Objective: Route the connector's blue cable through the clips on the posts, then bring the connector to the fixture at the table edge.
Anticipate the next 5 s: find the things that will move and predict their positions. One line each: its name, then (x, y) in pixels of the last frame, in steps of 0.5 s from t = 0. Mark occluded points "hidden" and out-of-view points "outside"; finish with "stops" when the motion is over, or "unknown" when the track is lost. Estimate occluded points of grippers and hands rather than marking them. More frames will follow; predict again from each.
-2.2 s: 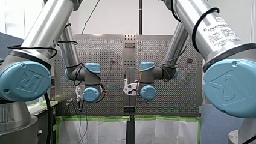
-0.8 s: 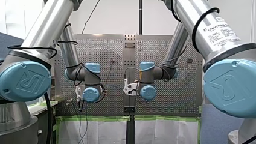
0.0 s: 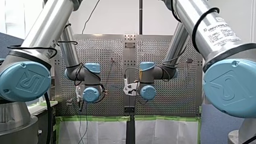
blue cable with connector: (87, 107) (86, 109) (85, 113) (85, 111) (85, 109) (86, 104) (85, 100) (87, 98) (90, 94) (92, 92) (93, 93)
robot's left gripper: (101, 88) (100, 90) (98, 97) (99, 92) (99, 90) (100, 81) (97, 75) (99, 72) (100, 68) (101, 64) (100, 63)
robot's right gripper: (137, 85) (135, 89) (136, 101) (137, 106) (135, 104) (131, 96) (134, 83) (135, 72) (138, 58) (141, 50) (142, 59)

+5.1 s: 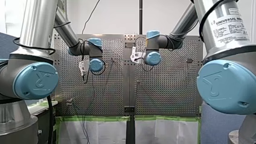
robot's left gripper: (99, 64) (97, 61) (101, 62) (102, 61) (103, 63) (104, 60) (103, 59) (104, 61) stops
robot's right gripper: (143, 59) (144, 57) (146, 59) (146, 59) (146, 61) (149, 60) (150, 62) (148, 61) stops

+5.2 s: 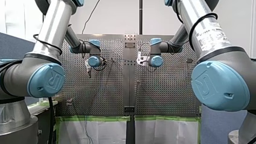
blue cable with connector: (97, 92) (99, 92) (101, 92) (103, 93) stops
robot's left gripper: (104, 62) (103, 65) (104, 62) (106, 66) (105, 64) (107, 61) (109, 59) (113, 59) (120, 58) (129, 59) (128, 62)

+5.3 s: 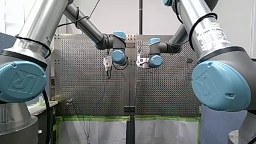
robot's left gripper: (123, 62) (120, 60) (121, 61) (120, 59) (120, 61) (120, 60) (121, 60) (120, 60) (120, 64) (123, 69) (122, 75)
robot's right gripper: (147, 65) (147, 65) (146, 65) (146, 65) (146, 65) (146, 65) (146, 65) (147, 66) (148, 70) (148, 73) (148, 75)

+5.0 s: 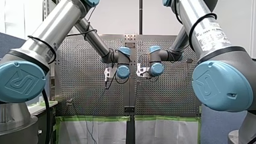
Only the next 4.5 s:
robot's left gripper: (122, 75) (123, 76) (124, 81) (125, 81) (125, 81) (126, 85) (126, 83) (127, 82) stops
robot's right gripper: (148, 75) (147, 78) (150, 82) (154, 82) (157, 81) (159, 81) (162, 81) (164, 80) (166, 81) (168, 81)

